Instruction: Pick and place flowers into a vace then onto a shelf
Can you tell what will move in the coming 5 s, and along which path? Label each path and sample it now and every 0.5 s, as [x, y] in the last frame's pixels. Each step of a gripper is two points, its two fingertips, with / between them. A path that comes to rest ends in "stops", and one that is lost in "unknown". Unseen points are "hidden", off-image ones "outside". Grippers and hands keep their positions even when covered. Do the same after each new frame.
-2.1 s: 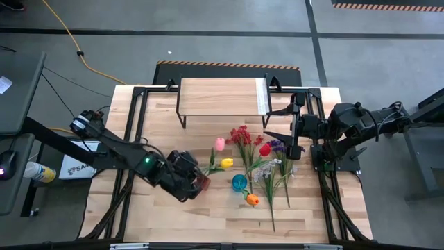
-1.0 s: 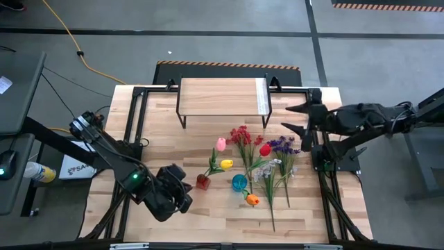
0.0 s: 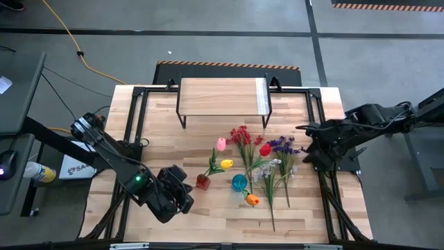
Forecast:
purple flower bunch: [284, 162] [284, 162] [284, 162] [284, 162] [284, 162] [284, 161] [283, 158] [281, 150] [284, 142] [288, 137] [292, 124]
white flower bunch: [271, 186] [271, 186] [271, 186] [271, 186] [271, 186] [270, 186] [270, 185] [269, 182] [270, 177] [272, 172] [274, 154]
robot's left gripper: [191, 187]/[193, 189] [189, 193]/[191, 195] [184, 194]/[186, 196] stops
robot's right gripper: [303, 162]/[305, 153] [299, 166]/[303, 158] [291, 181]/[296, 175] [286, 177]/[292, 173] [282, 168]/[289, 163] [281, 166]/[288, 161] [285, 163]/[287, 161] [283, 153]/[283, 153] [283, 148]/[283, 148] [291, 144]/[291, 144] [294, 126]/[294, 126]

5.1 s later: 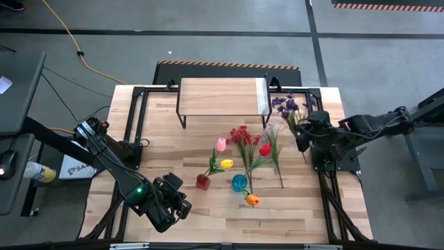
purple flower bunch: [293, 121] [288, 121] [291, 116] [295, 112] [295, 145] [290, 168] [274, 163] [256, 149] [251, 147] [247, 147] [246, 147]
robot's left gripper: [184, 195]/[186, 197] [185, 196]/[187, 198] [185, 196]/[187, 198] [184, 198]/[186, 199] [183, 197]/[185, 198] [175, 199]/[177, 201] [163, 208]/[164, 210] [160, 207]/[162, 209] stops
robot's right gripper: [293, 127]/[293, 127] [291, 129]/[291, 129] [290, 118]/[290, 118] [293, 129]/[293, 129] [292, 172]/[292, 172] [298, 184]/[298, 184] [272, 175]/[272, 175] [258, 156]/[258, 156] [250, 157]/[250, 157] [245, 157]/[245, 157] [244, 159]/[244, 159]

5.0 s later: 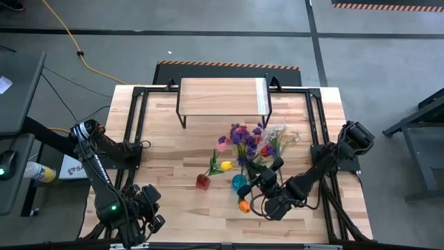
purple flower bunch: [246, 147] [243, 149] [241, 152] [239, 155] [236, 155] [232, 154] [228, 157] stops
orange tulip: [243, 201] [245, 204] [246, 206] [247, 208] [249, 207] [252, 203] [258, 200] stops
robot's left gripper: [158, 206]/[159, 208] [158, 205]/[159, 207] [159, 205]/[160, 207] [159, 205]/[161, 207] [159, 205]/[161, 207] [159, 205]/[161, 207] [159, 204]/[161, 207] [159, 205]/[161, 207] [163, 203]/[165, 205] [182, 193]/[184, 195] [208, 182]/[209, 185]
robot's right gripper: [244, 159]/[244, 159] [244, 162]/[244, 162] [245, 162]/[245, 162] [242, 166]/[242, 165] [238, 167]/[241, 165] [235, 172]/[240, 166] [240, 172]/[244, 165] [244, 178]/[248, 172] [252, 179]/[255, 173] [253, 184]/[256, 177] [257, 187]/[259, 180]

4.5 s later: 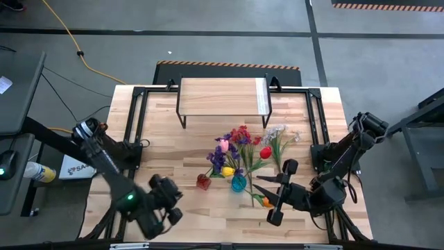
red square vase: [203, 182] [203, 182] hidden hidden hidden hidden [197, 169] stops
yellow tulip: [221, 173] [221, 173] [222, 170] [222, 166] [218, 166] [213, 165] [210, 166] stops
robot's left gripper: [182, 193]/[184, 195] [208, 182]/[209, 185] [214, 183]/[215, 186] [212, 174]/[214, 177] [205, 173]/[207, 175] [197, 170]/[198, 172] [190, 169]/[191, 170] [185, 177]/[186, 179] [191, 178]/[193, 181] [192, 178]/[194, 181] [190, 175]/[195, 182]
robot's right gripper: [253, 184]/[256, 177] [257, 187]/[259, 180] [259, 188]/[261, 181] [259, 189]/[261, 182] [259, 189]/[261, 182] [259, 189]/[261, 182] [259, 189]/[261, 182] [259, 189]/[261, 182] [259, 189]/[261, 182] [262, 194]/[264, 186] [263, 195]/[265, 188]

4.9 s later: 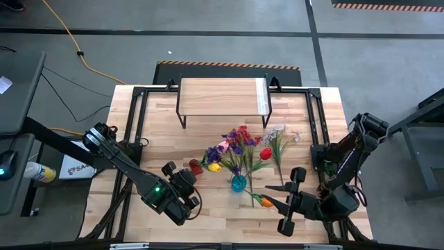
red square vase: [196, 167] [196, 167] [196, 167] hidden hidden hidden [194, 170] [188, 172] [183, 175] [177, 180] [177, 181]
pink tulip: [214, 153] [214, 153] [214, 153] [214, 153] [213, 152] [210, 151] [200, 153] [191, 158] [187, 160] [181, 164] [180, 163]
yellow tulip: [210, 166] [210, 166] [210, 166] [210, 165] [210, 165] [210, 166] [203, 167] [199, 167] [193, 169] [186, 172] [186, 172]
robot's left gripper: [191, 176]/[195, 182] [193, 174]/[200, 183] [195, 165]/[202, 174] [194, 164]/[201, 172] [194, 163]/[200, 169] [196, 166]/[198, 168] [191, 168]/[193, 170] [184, 168]/[186, 169] [180, 172]/[182, 174] [173, 177]/[176, 179] [173, 177]/[176, 179]

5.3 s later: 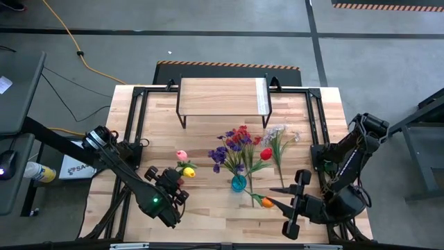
pink tulip: [180, 162] [180, 162] [180, 162] [179, 161] [175, 158] stops
robot's left gripper: [174, 176]/[177, 178] [174, 176]/[177, 179] [174, 176]/[177, 179] [175, 177]/[178, 180] [172, 175]/[181, 182] [168, 174]/[181, 186] [168, 174]/[181, 187] [155, 194]/[167, 210] [152, 202]/[164, 218] [153, 205]/[166, 220] [154, 205]/[168, 219]
robot's right gripper: [267, 197]/[269, 190] [267, 197]/[269, 189] [267, 197]/[269, 189] [267, 197]/[269, 189] [267, 197]/[269, 189] [267, 195]/[270, 188] [268, 195]/[270, 187] [287, 184]/[289, 177] [302, 175]/[304, 168] [306, 128]/[308, 124] [314, 99]/[316, 96]

